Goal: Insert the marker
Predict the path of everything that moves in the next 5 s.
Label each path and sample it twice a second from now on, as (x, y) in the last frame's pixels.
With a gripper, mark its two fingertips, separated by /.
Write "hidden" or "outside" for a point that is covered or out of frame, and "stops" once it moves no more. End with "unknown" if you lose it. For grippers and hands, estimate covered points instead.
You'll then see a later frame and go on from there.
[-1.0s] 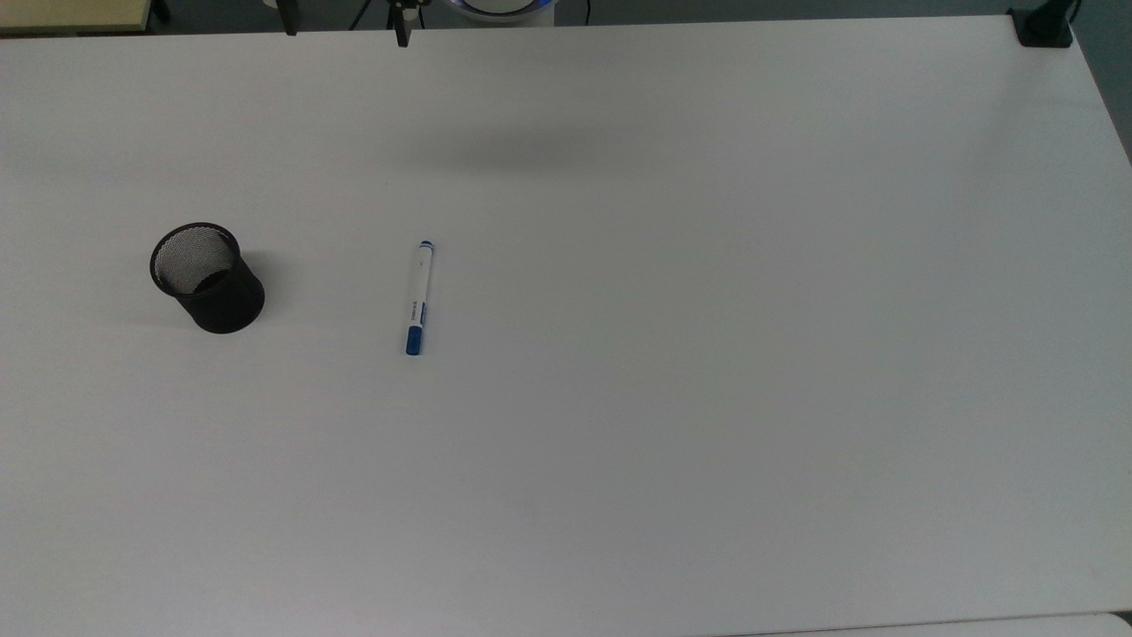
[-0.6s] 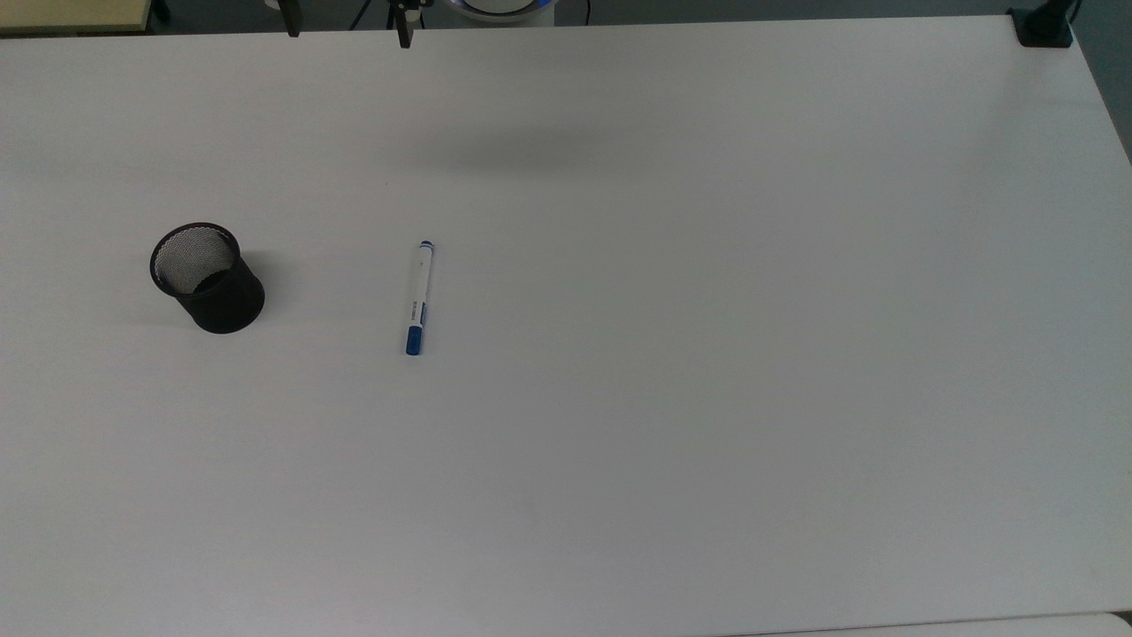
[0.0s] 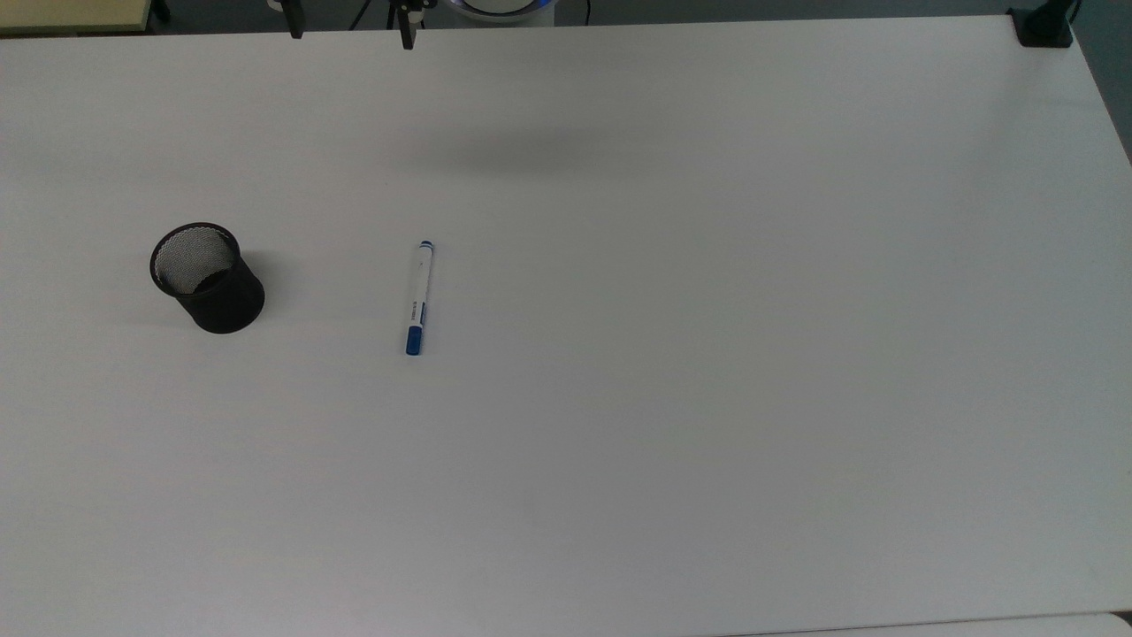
white marker with blue cap: (419, 299) (419, 299) (419, 299) (419, 299) (419, 299) (419, 299) (424, 300) (374, 284) (229, 239) (186, 233) (175, 259)
gripper: (304, 36)/(403, 44) (304, 37)/(404, 45) (287, 127)/(385, 121) (308, 245)/(395, 241) (372, 313)/(438, 318) (389, 335)/(432, 340) (409, 341)/(430, 344) (389, 341)/(403, 343) (196, 259)/(212, 263) (144, 259)/(161, 261) (136, 291)/(153, 293)

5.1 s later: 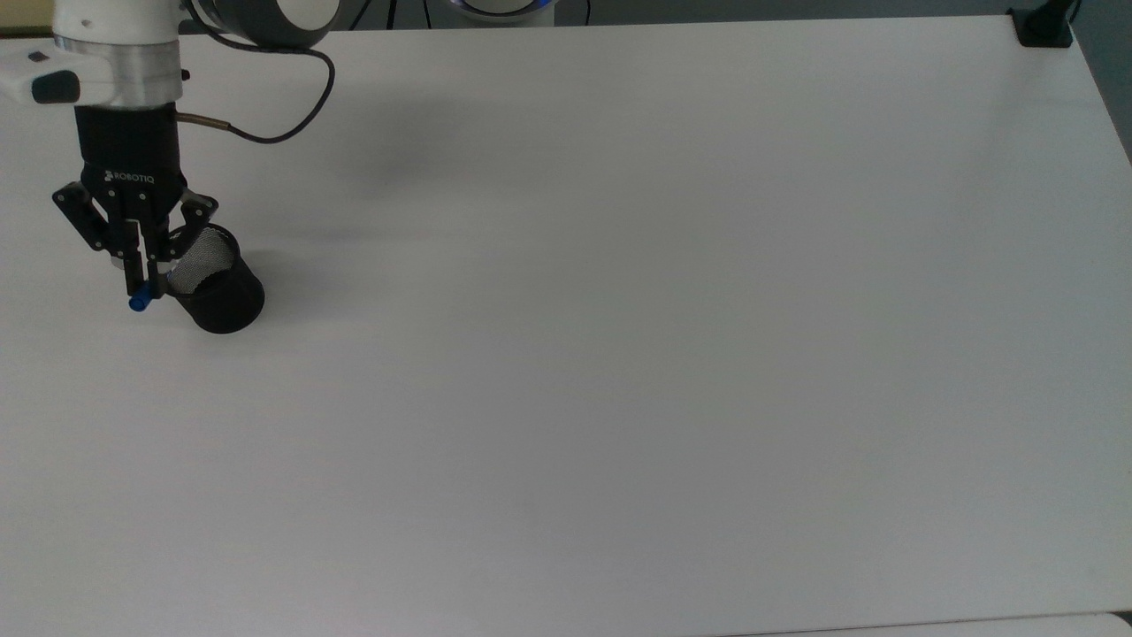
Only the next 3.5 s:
white marker with blue cap: (173, 265) (185, 275) (199, 272) stops
gripper: (140, 297)/(157, 298) (151, 310)/(167, 311) (140, 304)/(193, 309) (98, 253)/(195, 264) (114, 122)/(211, 112) (172, 12)/outside outside (311, 34)/(409, 46)

